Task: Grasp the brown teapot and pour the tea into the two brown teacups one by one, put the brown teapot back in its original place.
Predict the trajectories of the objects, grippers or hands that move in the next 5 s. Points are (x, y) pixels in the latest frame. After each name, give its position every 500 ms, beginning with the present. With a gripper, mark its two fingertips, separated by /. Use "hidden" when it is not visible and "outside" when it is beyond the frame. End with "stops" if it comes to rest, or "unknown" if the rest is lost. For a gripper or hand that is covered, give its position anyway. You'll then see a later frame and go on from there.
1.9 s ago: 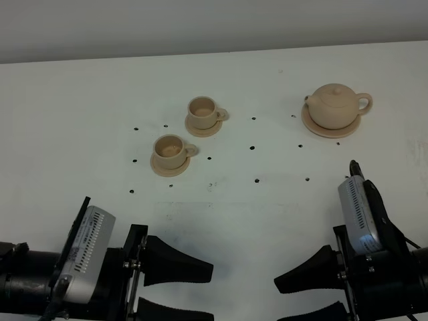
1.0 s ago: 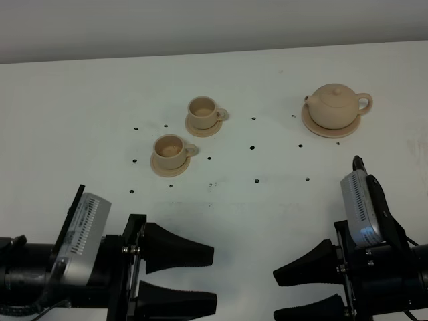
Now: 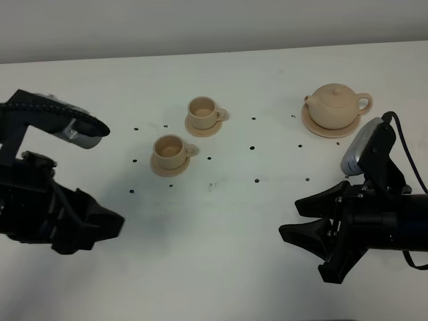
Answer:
left gripper: (123, 221)/(119, 231) (45, 255)/(41, 265) outside outside outside outside outside outside outside outside outside
right gripper: (297, 207)/(280, 233) (310, 168)/(289, 190) (335, 130)/(308, 150) (346, 114)/(317, 133) (353, 90)/(323, 108) (356, 55)/(322, 72) (362, 31)/(330, 46) (371, 14)/(341, 25) (353, 52)/(329, 40) (361, 61)/(337, 50) (370, 60)/(347, 52)

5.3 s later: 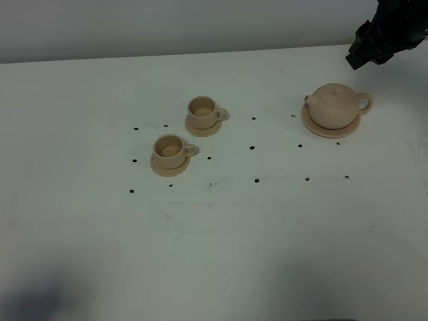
right gripper: (377, 60)/(353, 54) (362, 76)/(349, 75) (348, 101)/(335, 99) (349, 82)/(338, 77) (393, 58)/(383, 53) (391, 56)/(382, 53) (376, 63)/(375, 80) (366, 75)/(369, 94) (360, 86)/(363, 102) (358, 85)/(362, 102) (357, 88)/(362, 106)

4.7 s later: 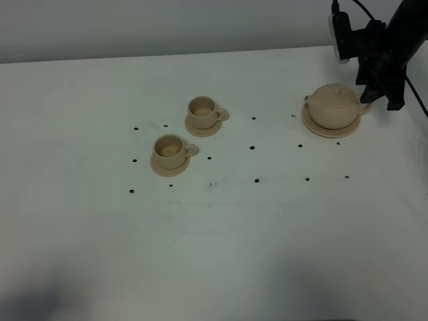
brown teapot: (335, 106) (335, 106) (335, 106) (335, 106) (335, 106) (331, 104) (303, 96) (262, 85) (226, 77) (230, 80) (234, 84)
right gripper: (358, 83)/(362, 102) (356, 91)/(361, 109) (356, 91)/(361, 107) (358, 94)/(361, 103) (359, 96)/(361, 102) (356, 95)/(358, 101) (328, 88)/(330, 95) (287, 79)/(289, 85) (251, 74)/(253, 80) (254, 75)/(255, 81) (257, 76)/(258, 82)

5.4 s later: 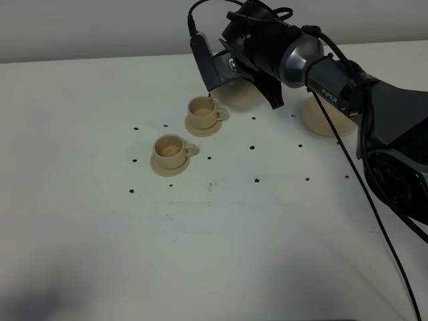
brown teapot: (237, 87) (236, 84) (233, 81) (228, 76) (225, 74) (225, 74) (223, 73) (223, 74) (225, 78) (231, 81) (230, 76)
right gripper: (259, 77)/(260, 83) (256, 71)/(257, 77) (250, 64)/(252, 70) (243, 56)/(244, 62) (239, 52)/(241, 58) (239, 52)/(240, 58) (237, 51)/(238, 57) (237, 53)/(238, 59) (242, 60)/(243, 66) (252, 70)/(253, 76) (256, 72)/(258, 79)

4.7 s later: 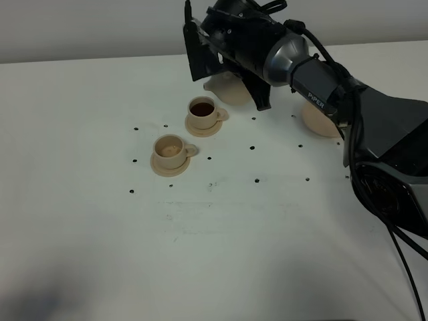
brown teapot: (233, 82) (228, 71) (235, 106) (235, 121) (235, 136) (235, 152) (223, 135) (213, 123) (204, 114) (196, 111) (194, 110)
right gripper: (257, 74)/(259, 80) (256, 72)/(257, 78) (262, 110)/(263, 116) (262, 123)/(263, 129) (262, 136)/(263, 142) (261, 149)/(263, 155) (248, 125)/(249, 131) (233, 108)/(234, 114) (220, 95)/(222, 101) (210, 89)/(212, 95) (207, 88)/(209, 93)

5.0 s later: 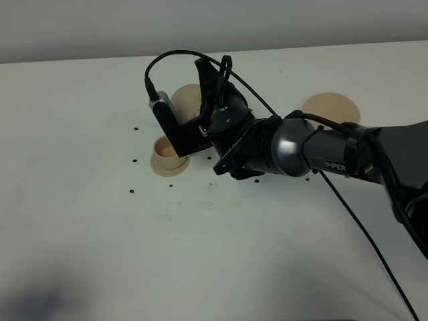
brown teapot: (195, 110) (189, 110) (191, 111) (189, 109) (188, 109) (187, 111) (190, 109) (188, 109) stops
right gripper: (207, 88)/(209, 93) (201, 87)/(204, 92) (202, 88)/(205, 93) (200, 86)/(203, 91) (199, 86)/(202, 90) (197, 87)/(200, 92) (200, 86)/(203, 90) stops

